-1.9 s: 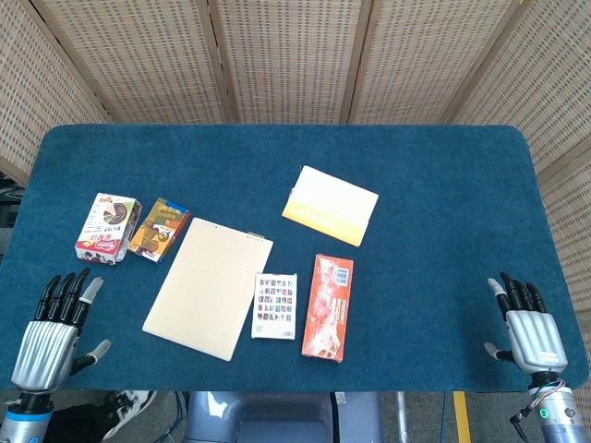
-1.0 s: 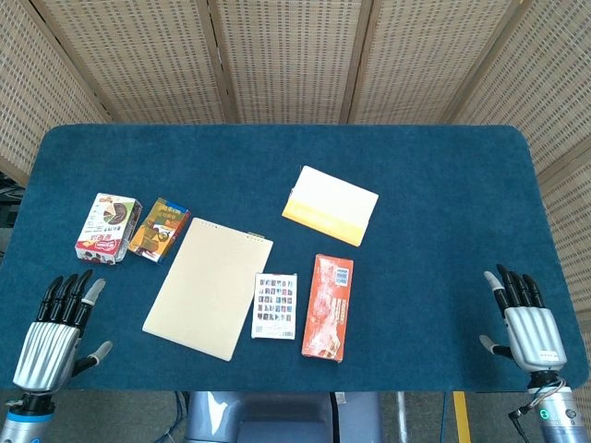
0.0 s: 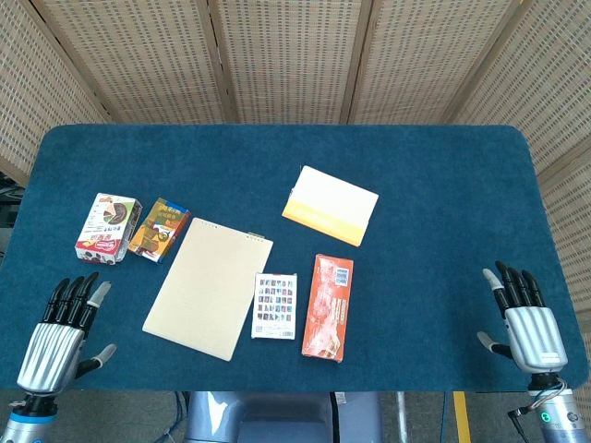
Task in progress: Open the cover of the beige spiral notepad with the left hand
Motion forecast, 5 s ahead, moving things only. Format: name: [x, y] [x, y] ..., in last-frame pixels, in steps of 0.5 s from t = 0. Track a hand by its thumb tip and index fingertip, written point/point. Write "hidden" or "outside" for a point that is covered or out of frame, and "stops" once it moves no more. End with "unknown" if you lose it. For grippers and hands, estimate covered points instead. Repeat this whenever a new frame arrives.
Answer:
beige spiral notepad: [209, 288] [209, 288] [209, 288] [209, 288] [209, 288] [209, 288] [209, 288] [209, 288] [211, 284] [214, 278] [218, 269]
left robot hand: [114, 346]/[108, 283] [132, 356]/[137, 295] [148, 361]/[166, 306] [161, 350]/[179, 305] [173, 348]/[192, 305] [180, 347]/[200, 306] [184, 347]/[205, 306] [188, 346]/[209, 306] [192, 342]/[213, 304] [196, 335]/[216, 300] [203, 326]/[226, 292]

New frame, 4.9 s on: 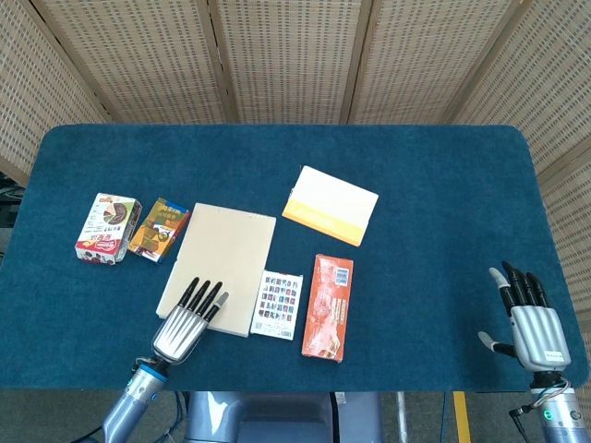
beige spiral notepad: [218, 269] [218, 263] [216, 260] [214, 258] [213, 258] [211, 258] [207, 258] [203, 262] [201, 274] [190, 293] [179, 311]
left robot hand: [203, 328]/[226, 293] [203, 316]/[225, 283] [201, 307]/[221, 274] [197, 292]/[215, 261] [194, 277]/[208, 251] [190, 265]/[199, 249] [184, 261]/[192, 245] [178, 263]/[188, 248] [180, 283]/[190, 267] [169, 307]/[179, 292] [154, 328]/[165, 313]

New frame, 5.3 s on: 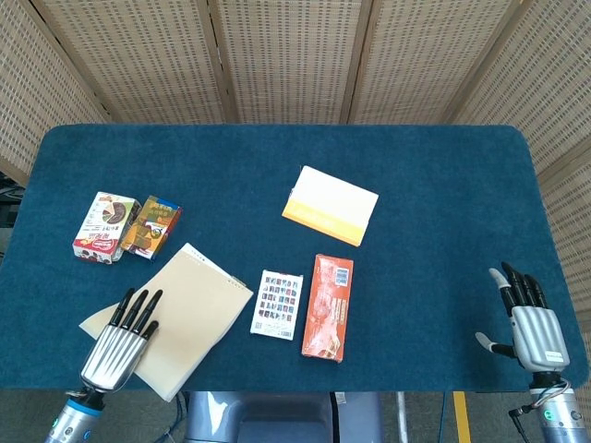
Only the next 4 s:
beige spiral notepad: [172, 319] [163, 335] [157, 343] [163, 335] [170, 323] [179, 311] [192, 299] [207, 287] [211, 287]
left robot hand: [144, 338]/[156, 323] [133, 358]/[146, 343] [126, 358]/[139, 344] [151, 313]/[163, 299] [188, 267]/[199, 254] [216, 243]/[225, 230] [230, 234]/[244, 211] [237, 231]/[260, 191] [236, 239]/[257, 189]

